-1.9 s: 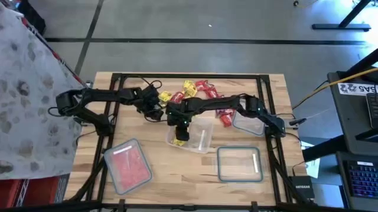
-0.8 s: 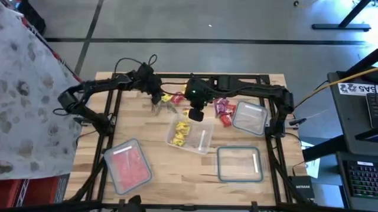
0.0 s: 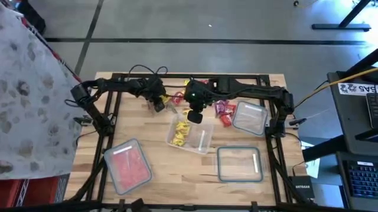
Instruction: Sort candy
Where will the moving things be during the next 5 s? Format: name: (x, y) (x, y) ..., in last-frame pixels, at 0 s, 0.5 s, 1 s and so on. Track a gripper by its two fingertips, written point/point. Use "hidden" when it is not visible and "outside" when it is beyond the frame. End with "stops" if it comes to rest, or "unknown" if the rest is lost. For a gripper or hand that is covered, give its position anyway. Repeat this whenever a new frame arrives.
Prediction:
yellow wrapped candy: (164, 98) (161, 92) (164, 104) (165, 106) (165, 104) (167, 111) (173, 119) (179, 125) (181, 126) stops
left gripper: (165, 98)/(155, 104) (161, 94)/(155, 97) (164, 103)/(159, 107) (165, 104)/(161, 108) (165, 103)/(160, 107) (169, 109)/(164, 113) (175, 116)/(171, 120) (180, 121)/(176, 125) (179, 121)/(175, 125) (182, 122)/(176, 126) (183, 119)/(177, 124)
right gripper: (190, 110)/(198, 112) (190, 109)/(198, 111) (189, 109)/(197, 111) (189, 109)/(197, 111) (189, 109)/(198, 111) (194, 104)/(202, 107) (198, 100)/(205, 104) stops

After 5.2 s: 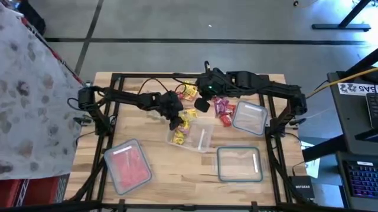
clear plastic container: (190, 132) (190, 127) (190, 127) (190, 127) (188, 130) (187, 134) (185, 137) (183, 140) (181, 142) (179, 142) (176, 142)
yellow wrapped candy: (182, 124) (181, 121) (181, 121) (181, 121) (181, 124) (181, 127) (180, 129) (178, 131) (176, 133) stops
yellow wrapped candy: (178, 137) (180, 134) (180, 134) (180, 134) (177, 135) (174, 137) (172, 139) (170, 142) (168, 145) (166, 144) (164, 142)
left gripper: (184, 117)/(177, 122) (180, 114)/(174, 118) (178, 97)/(169, 102) (170, 107)/(162, 111) (169, 108)/(162, 112) (168, 109)/(162, 114) (167, 110)/(161, 115) (165, 112)/(159, 116) (164, 113)/(158, 117) (162, 114)/(156, 118) (161, 114)/(154, 118)
right gripper: (198, 101)/(206, 104) (199, 101)/(207, 105) (199, 97)/(207, 100) (194, 101)/(203, 105) (191, 106)/(199, 110) (187, 111)/(196, 116) (185, 114)/(194, 119) (186, 114)/(194, 118) (187, 114)/(194, 117) (188, 112)/(194, 115) (190, 110)/(195, 113)

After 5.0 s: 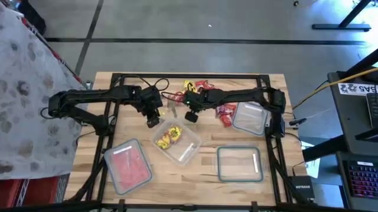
clear plastic container: (176, 142) (176, 142) (172, 142) (182, 121) (183, 123) (185, 128) (188, 133) (190, 134) (194, 135) stops
yellow wrapped candy: (174, 133) (174, 133) (172, 133) (180, 116) (180, 119) (180, 124) (182, 129) (184, 131) (188, 132) stops
yellow wrapped candy: (164, 142) (164, 142) (159, 140) (172, 125) (172, 129) (173, 134) (175, 138) (178, 140) (182, 142) stops
yellow wrapped candy: hidden hidden hidden hidden hidden hidden (190, 108) (187, 114) (182, 122) (180, 127) (181, 127)
left gripper: (161, 114)/(154, 118) (165, 120)/(157, 125) (166, 122)/(162, 125) (171, 109)/(168, 112) (172, 111)/(168, 115) (172, 115)/(169, 119) (170, 120)/(167, 129) (169, 123)/(167, 137) (169, 124)/(169, 140) (169, 122)/(169, 138) (168, 117)/(169, 135)
right gripper: (190, 110)/(195, 113) (190, 108)/(196, 111) (192, 107)/(197, 110) (197, 102)/(202, 106) (197, 102)/(202, 106) (197, 102)/(202, 106) (193, 105)/(198, 108) (187, 112)/(192, 115) (182, 120)/(187, 123) (179, 124)/(185, 127) (180, 124)/(186, 127)

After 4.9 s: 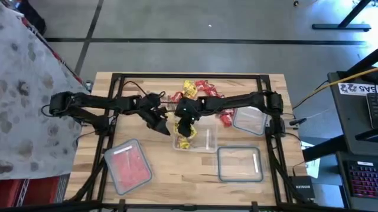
left gripper: (168, 117)/(169, 135) (167, 117)/(169, 135) (168, 114)/(169, 134) (168, 112)/(170, 130) (168, 107)/(172, 124) (169, 106)/(172, 120) (166, 107)/(168, 124) (161, 108)/(162, 131) (161, 107)/(162, 127) (160, 102)/(163, 121) (160, 100)/(164, 119)
right gripper: (179, 124)/(185, 127) (181, 125)/(190, 127) (181, 122)/(191, 124) (186, 102)/(195, 105) (186, 93)/(196, 97) (187, 94)/(196, 98) (185, 93)/(194, 98) (183, 93)/(191, 98) (182, 94)/(190, 99) (184, 95)/(190, 99) (187, 100)/(193, 103)

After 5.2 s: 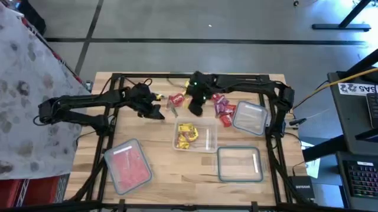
yellow wrapped candy: (188, 102) hidden hidden (183, 131) stops
yellow wrapped candy: (188, 92) (188, 92) (188, 92) (188, 92) (188, 92) (188, 92) (188, 92) (189, 93) (189, 101) (186, 118) (182, 135)
right gripper: (188, 102)/(194, 105) (185, 125)/(191, 128) (183, 128)/(189, 130) (182, 126)/(190, 129) (182, 119)/(190, 122) (183, 102)/(191, 107) (183, 92)/(191, 97) (186, 94)/(192, 98) (187, 101)/(193, 104) (185, 116)/(191, 119) (182, 132)/(188, 134)

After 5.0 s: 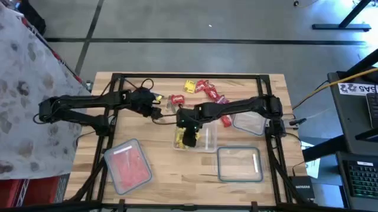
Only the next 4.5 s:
yellow wrapped candy: (190, 87) (190, 87) (190, 87) (190, 87) (190, 87) (190, 87) hidden (195, 108) stops
right gripper: (182, 132)/(188, 134) (181, 132)/(188, 134) (178, 131)/(188, 133) (178, 116)/(188, 119) (183, 85)/(192, 89) (185, 87)/(192, 91) (186, 92)/(192, 96) (189, 103)/(195, 106) (189, 108)/(196, 111) (191, 110)/(197, 112)

